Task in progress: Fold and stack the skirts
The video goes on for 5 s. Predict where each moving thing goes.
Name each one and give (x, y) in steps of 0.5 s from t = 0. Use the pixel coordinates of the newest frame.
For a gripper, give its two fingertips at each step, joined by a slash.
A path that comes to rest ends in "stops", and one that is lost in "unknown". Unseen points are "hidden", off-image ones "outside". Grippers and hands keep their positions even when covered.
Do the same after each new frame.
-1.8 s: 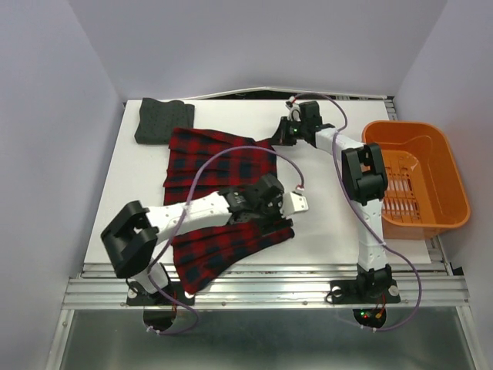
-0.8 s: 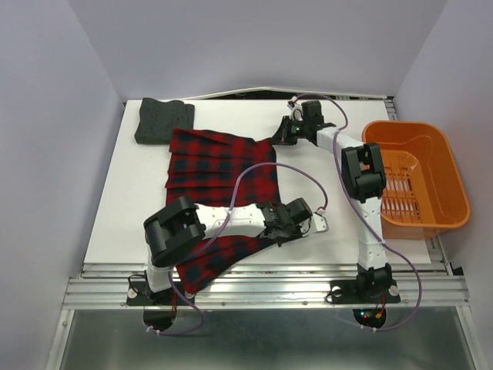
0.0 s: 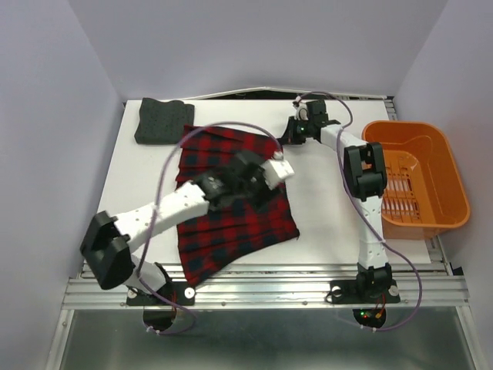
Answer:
red plaid skirt: (233, 200) (238, 196) (238, 196) (238, 196) (248, 183) (255, 174) (255, 174) (255, 172) (253, 179) (250, 192) (248, 196)
robot's left gripper: (262, 186)/(271, 202) (219, 197)/(228, 207) (204, 182)/(215, 201) (197, 206)/(207, 222) (216, 179)/(225, 190) (211, 162)/(224, 180) (208, 227)/(211, 252) (212, 223)/(215, 242) (213, 210)/(213, 210) (196, 213)/(196, 213) (201, 173)/(201, 173)
robot's right gripper: (281, 142)/(281, 142) (283, 134)/(299, 133) (304, 182)/(313, 168) (287, 213)/(290, 200) (295, 213)/(299, 203) (298, 191)/(305, 179) (306, 230)/(309, 212) (305, 221)/(308, 209) (303, 203)/(303, 203) (299, 224)/(299, 224) (299, 225)/(299, 224)

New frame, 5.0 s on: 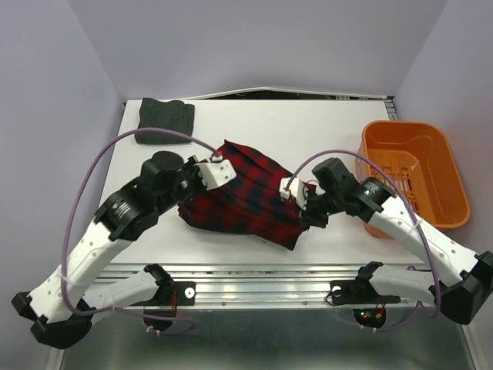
red plaid skirt: (248, 197) (248, 190) (252, 181) (257, 173) (256, 173) (252, 176) (242, 183) stops
robot's left gripper: (203, 170)/(203, 170) (215, 138)/(215, 138) (223, 132)/(223, 132) (208, 117)/(224, 132) (213, 164)/(224, 176) (224, 189)/(225, 191) (200, 140)/(206, 144) (227, 143)/(242, 158) (255, 208)/(267, 218) (263, 214)/(276, 223) (273, 217)/(273, 217)
robot's right gripper: (301, 221)/(301, 221) (306, 192)/(306, 192) (304, 174)/(304, 173) (295, 159)/(306, 148) (293, 158)/(301, 150) (299, 177)/(303, 175) (273, 209)/(282, 207) (285, 213)/(295, 218) (274, 210)/(280, 214) (276, 216)/(276, 216) (276, 216)/(276, 216)

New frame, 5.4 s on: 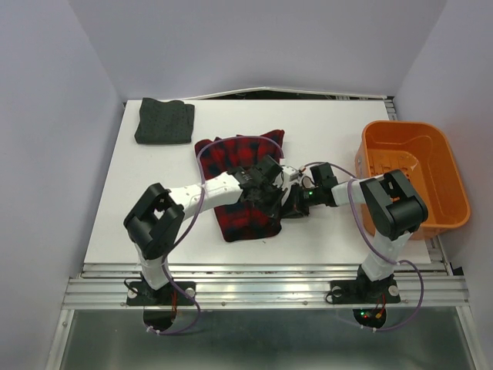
robot's left gripper: (276, 216)/(276, 216) (275, 211)/(288, 222) (217, 152)/(232, 162) (222, 169)/(229, 169) (241, 158)/(247, 160) (240, 175)/(246, 175) (240, 173)/(246, 173) (239, 173)/(246, 173) (237, 172)/(246, 173) (229, 165)/(240, 168) (222, 144)/(237, 160)
robot's right gripper: (276, 216)/(276, 216) (276, 216)/(277, 216) (279, 166)/(293, 165) (268, 152)/(282, 157) (274, 142)/(288, 153) (267, 136)/(271, 149) (242, 131)/(245, 141) (251, 118)/(256, 125) (256, 114)/(262, 118) (256, 151)/(261, 154) (257, 140)/(265, 144)

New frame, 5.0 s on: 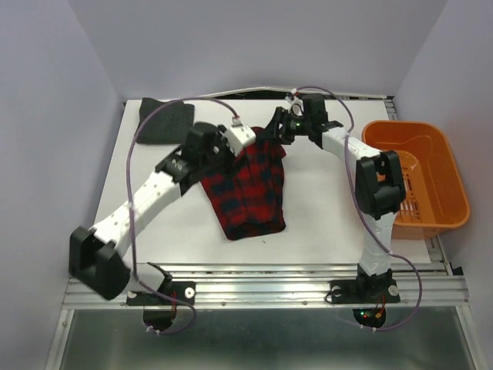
red plaid skirt: (245, 181) (243, 181) (242, 181) (242, 181) (243, 187) (246, 198) (248, 205) (244, 206) (243, 205) (245, 201) (243, 198)
robot's left gripper: (225, 148)/(240, 166) (242, 208)/(247, 234) (247, 221)/(248, 244) (248, 227)/(248, 227) (253, 230)/(253, 230) (257, 241)/(257, 241) (252, 204)/(252, 204) (237, 176)/(237, 176) (237, 171)/(237, 171) (240, 173)/(240, 173) (238, 163)/(240, 172)
robot's right gripper: (257, 138)/(265, 141) (248, 190)/(254, 191) (254, 204)/(259, 204) (255, 204)/(259, 205) (242, 165)/(253, 161) (245, 166)/(252, 162) (250, 187)/(251, 185) (252, 193)/(253, 191) (252, 192)/(253, 191) (253, 189)/(255, 186) (278, 162)/(287, 157)

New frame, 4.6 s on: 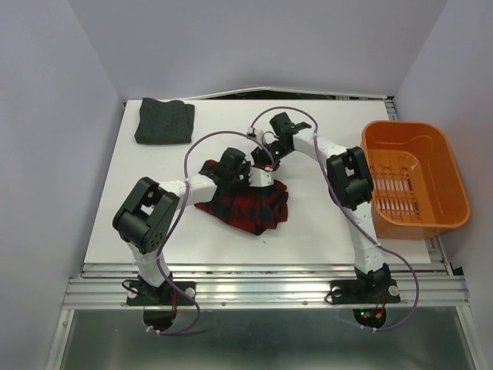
red plaid skirt: (246, 200) (242, 197) (240, 195) (240, 192) (240, 182) (240, 182) (240, 182) (247, 182) (254, 181) (256, 180) (257, 178)
robot's left gripper: (240, 171)/(240, 171) (235, 150)/(240, 164) (213, 135)/(226, 148) (224, 182)/(229, 180) (207, 155)/(221, 159) (157, 147)/(177, 145) (173, 190)/(187, 181) (192, 189)/(204, 184) (209, 193)/(223, 189) (189, 185)/(204, 183) (175, 181)/(190, 174)
robot's right gripper: (255, 181)/(260, 176) (281, 156)/(291, 151) (258, 156)/(264, 155) (257, 184)/(264, 189) (261, 160)/(271, 161) (201, 165)/(216, 155) (217, 169)/(235, 161) (208, 158)/(228, 151) (211, 164)/(232, 157) (210, 180)/(232, 170) (221, 180)/(228, 177)

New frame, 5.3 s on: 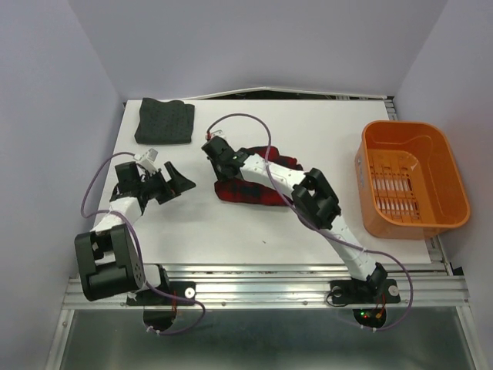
red plaid skirt: (257, 177) (255, 177) (254, 177) (254, 176) (255, 175) (253, 167) (241, 146) (221, 122) (199, 108) (193, 106) (190, 101)
robot's left gripper: (181, 192)/(195, 184) (210, 190)/(222, 184) (220, 188)/(231, 179) (227, 183)/(236, 174) (230, 179)/(237, 171) (228, 174)/(232, 172) (214, 148)/(219, 148) (194, 112)/(199, 113) (181, 99)/(186, 101) (174, 98)/(180, 99) (175, 91)/(181, 93)
robot's right gripper: (223, 174)/(224, 174) (221, 168)/(222, 168) (218, 170)/(219, 170) (219, 167)/(220, 167) (220, 162)/(221, 162) (219, 142)/(238, 146) (264, 102)/(286, 109) (266, 113)/(288, 118) (265, 114)/(287, 120) (264, 117)/(286, 122) (262, 117)/(284, 123)

